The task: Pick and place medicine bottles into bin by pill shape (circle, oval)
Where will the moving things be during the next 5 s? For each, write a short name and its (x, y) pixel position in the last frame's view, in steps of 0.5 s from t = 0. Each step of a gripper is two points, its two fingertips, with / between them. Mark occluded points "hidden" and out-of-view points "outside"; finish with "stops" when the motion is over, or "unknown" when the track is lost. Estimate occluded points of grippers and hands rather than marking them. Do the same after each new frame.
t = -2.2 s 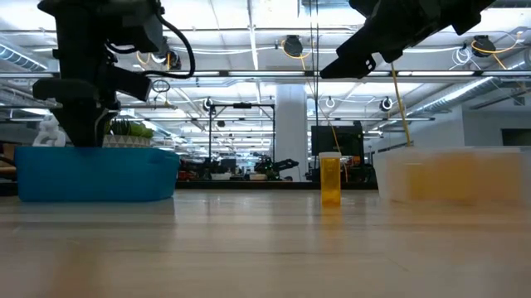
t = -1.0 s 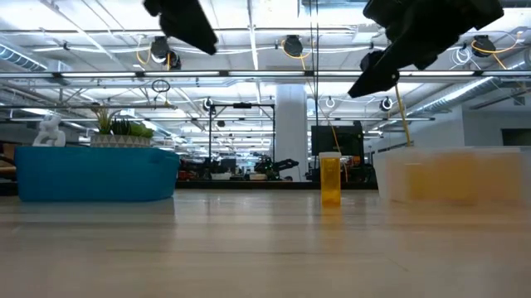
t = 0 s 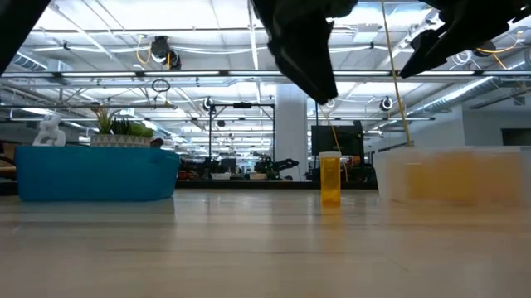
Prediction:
amber pill bottle with white cap: (330, 180) (330, 180) (330, 180) (330, 180) (330, 179) (317, 151) (271, 117) (210, 89) (173, 72) hidden hidden
robot's left gripper: (325, 102)/(333, 98) (328, 142)/(332, 145) (328, 151)/(330, 156) (329, 162)/(331, 166) (331, 161)/(332, 164) (319, 148)/(321, 148) (277, 84)/(278, 81) (215, 57)/(214, 54) (154, 79)/(154, 78) (133, 123)/(133, 125) (137, 152)/(137, 155)
robot's right gripper: (424, 59)/(401, 74) (425, 56)/(402, 71) (424, 54)/(401, 69) (424, 53)/(401, 69) (423, 53)/(401, 69) (424, 53)/(401, 69) (424, 53)/(401, 69) (423, 53)/(401, 69) (421, 51)/(400, 68) (417, 45)/(395, 62) (417, 45)/(395, 62)

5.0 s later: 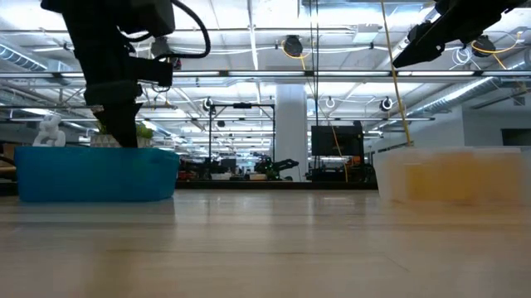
robot's left gripper: (137, 152)/(137, 155) (131, 160)/(131, 165) (143, 147)/(142, 150) (153, 93)/(152, 92) (154, 35)/(154, 33) (145, 34)/(145, 34) (134, 58)/(134, 58) (122, 53)/(121, 52) (115, 51)/(114, 50) (104, 45)/(104, 45) (105, 48)/(105, 48)
robot's right gripper: (417, 45)/(395, 62) (417, 44)/(395, 62) (417, 44)/(395, 62) (405, 29)/(386, 45) (391, 27)/(388, 29) (399, 30)/(399, 30) (412, 60)/(412, 60) (428, 62)/(428, 62) (431, 58)/(431, 58) (438, 66)/(438, 66) (438, 67)/(438, 67)

